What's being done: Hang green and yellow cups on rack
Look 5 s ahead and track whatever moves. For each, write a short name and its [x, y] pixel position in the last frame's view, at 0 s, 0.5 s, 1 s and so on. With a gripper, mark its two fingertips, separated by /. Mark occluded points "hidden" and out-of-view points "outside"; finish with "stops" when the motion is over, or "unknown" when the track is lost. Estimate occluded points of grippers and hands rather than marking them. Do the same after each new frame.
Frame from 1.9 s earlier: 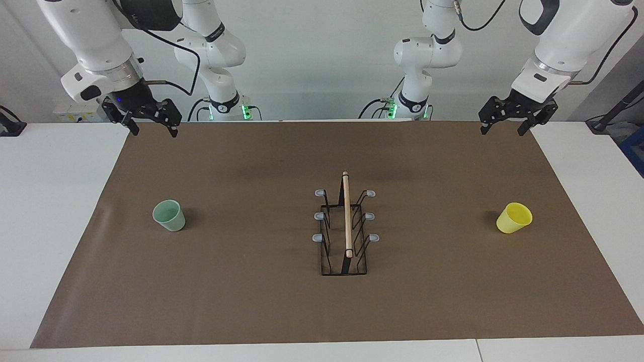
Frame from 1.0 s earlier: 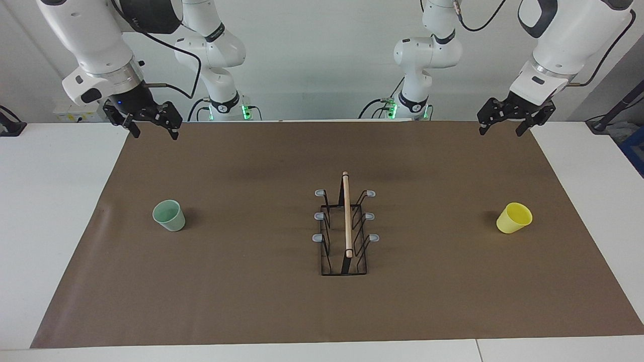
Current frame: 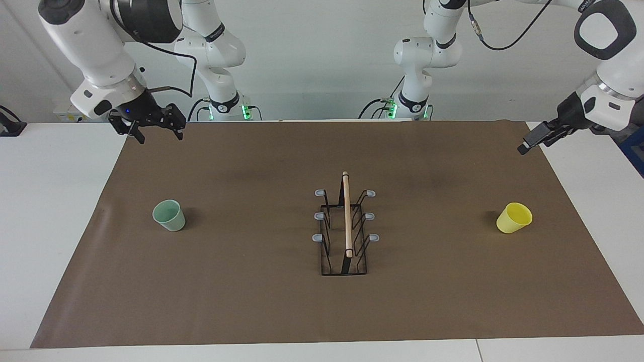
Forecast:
green cup: [169, 215] [169, 215] [169, 215] [169, 215] [169, 215] [169, 215] [168, 216] [167, 217] [174, 209] [196, 204] [217, 203]
robot's left gripper: [523, 150]/[546, 143] [552, 175]/[561, 160] [555, 200]/[551, 180] [566, 213]/[551, 190] [571, 225]/[548, 202] [541, 229]/[520, 206] [529, 225]/[508, 204] [522, 230]/[500, 210] [523, 231]/[499, 212] [515, 233]/[492, 215] [520, 230]/[502, 216]
robot's right gripper: [144, 141]/[180, 138] [151, 191]/[184, 181] [170, 216]/[189, 195] [190, 223]/[190, 198] [179, 226]/[179, 201] [177, 226]/[178, 202] [172, 230]/[174, 207] [168, 229]/[170, 213] [169, 223]/[178, 208] [186, 210]/[199, 195] [206, 212]/[223, 197]

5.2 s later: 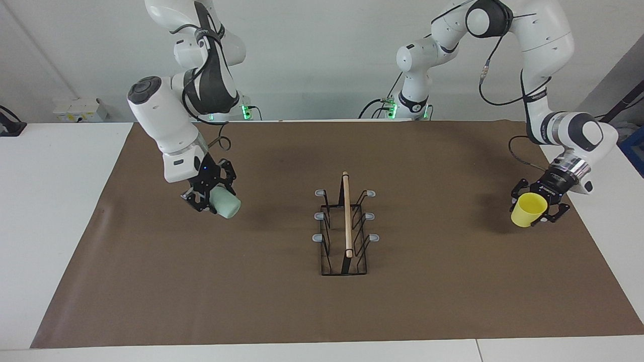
green cup: [223, 202] [235, 193] [244, 181] [261, 174] [288, 167] [304, 171] [311, 175] [318, 174] [323, 176] stops
yellow cup: [528, 209] [535, 192] [527, 182] [514, 180] [500, 179] [473, 180] [451, 176] [434, 173] [417, 167] [406, 170] [396, 179]
robot's left gripper: [532, 225]/[512, 212] [541, 205]/[522, 192] [533, 200]/[520, 187] [527, 196]/[519, 181] [510, 195]/[506, 180] [475, 196]/[479, 180] [455, 190]/[461, 174] [439, 186]/[445, 171] [421, 178]/[429, 165] [410, 182]/[420, 170] [399, 191]/[409, 178]
robot's right gripper: [214, 212]/[231, 196] [234, 206]/[250, 186] [236, 197]/[253, 177] [258, 187]/[273, 166] [284, 179]/[300, 158] [299, 184]/[315, 165] [307, 186]/[322, 168] [315, 185]/[329, 167] [320, 187]/[334, 169] stops

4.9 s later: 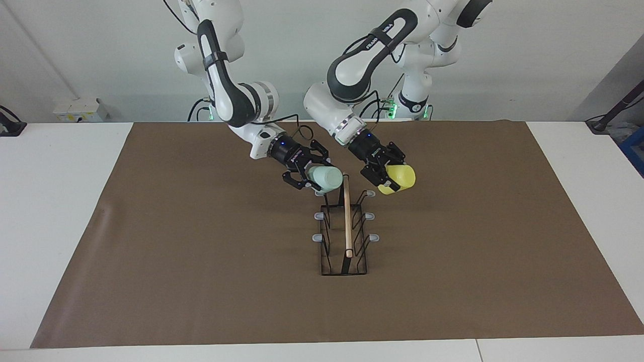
green cup: [325, 178] [325, 181] [326, 182] [326, 183] [327, 184] [325, 188] [328, 191] [324, 198] stops
yellow cup: [397, 179] [389, 181] [389, 181] [389, 181] [390, 181] [391, 180] [391, 180] [389, 181] [386, 183] [380, 186] [373, 190]
robot's left gripper: [401, 190]/[411, 177] [393, 192]/[404, 179] [393, 191]/[403, 179] [392, 191]/[403, 179] [393, 191]/[403, 179] [394, 191]/[405, 178] [394, 191]/[405, 179] [393, 191]/[404, 179] [389, 193]/[400, 181] [383, 197]/[395, 186] [373, 197]/[386, 187]
robot's right gripper: [321, 189]/[335, 171] [321, 191]/[335, 174] [323, 192]/[336, 175] [322, 193]/[336, 176] [322, 194]/[336, 177] [321, 198]/[335, 181] [324, 202]/[338, 184] [317, 210]/[334, 189] [300, 214]/[321, 192] [266, 213]/[291, 194] [201, 221]/[229, 204]

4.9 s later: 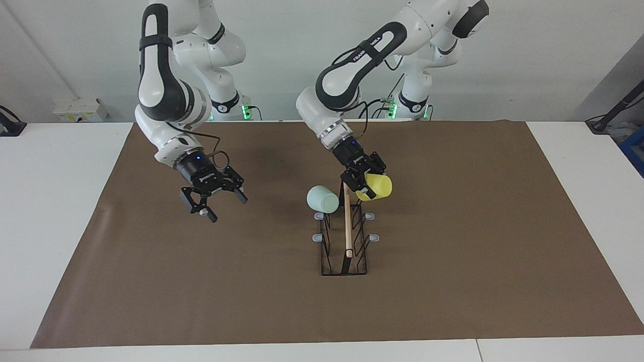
yellow cup: [374, 187] [368, 199] stops
robot's left gripper: [376, 198]/[388, 187] [368, 196]/[383, 184] [360, 192]/[378, 179] [351, 185]/[371, 169] [358, 188]/[379, 170] [370, 181]/[395, 165] [401, 163]/[430, 153] [443, 157]/[474, 151] [486, 144]/[521, 143] [502, 130]/[538, 131] [496, 126]/[532, 127]
robot's right gripper: [218, 220]/[245, 203] [172, 224]/[202, 207] [135, 224]/[169, 205] [125, 209]/[162, 194] [142, 176]/[182, 170] [144, 138]/[182, 137] [141, 139]/[178, 138] [135, 139]/[171, 138] stops

